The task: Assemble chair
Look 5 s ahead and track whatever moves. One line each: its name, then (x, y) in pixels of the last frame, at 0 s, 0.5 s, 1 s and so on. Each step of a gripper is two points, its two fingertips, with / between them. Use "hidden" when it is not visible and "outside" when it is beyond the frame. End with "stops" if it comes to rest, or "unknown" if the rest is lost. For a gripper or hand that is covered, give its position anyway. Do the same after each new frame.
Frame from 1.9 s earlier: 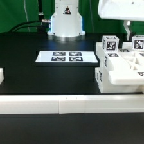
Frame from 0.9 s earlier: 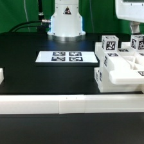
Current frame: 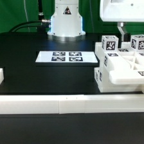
gripper: (129, 41)/outside (127, 41)/outside (128, 42)/outside (132, 43)/outside (133, 42)/outside (134, 42)/outside (135, 42)/outside (138, 41)/outside (136, 41)/outside (131, 42)/outside (130, 42)/outside

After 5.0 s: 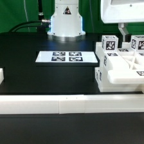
gripper: (130, 42)/outside (124, 42)/outside (126, 42)/outside (132, 42)/outside (133, 42)/outside (135, 42)/outside (131, 42)/outside (126, 42)/outside (128, 41)/outside (130, 42)/outside (133, 42)/outside

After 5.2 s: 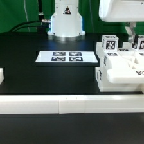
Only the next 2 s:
white cube chair nut: (140, 43) (137, 43) (133, 44) (132, 43) (132, 43)
white chair assembly: (126, 66) (122, 65) (116, 65) (115, 65) (114, 65)
gripper: (135, 42)/outside (133, 42)/outside (127, 42)/(140, 43) (122, 38)/outside (125, 23)/outside

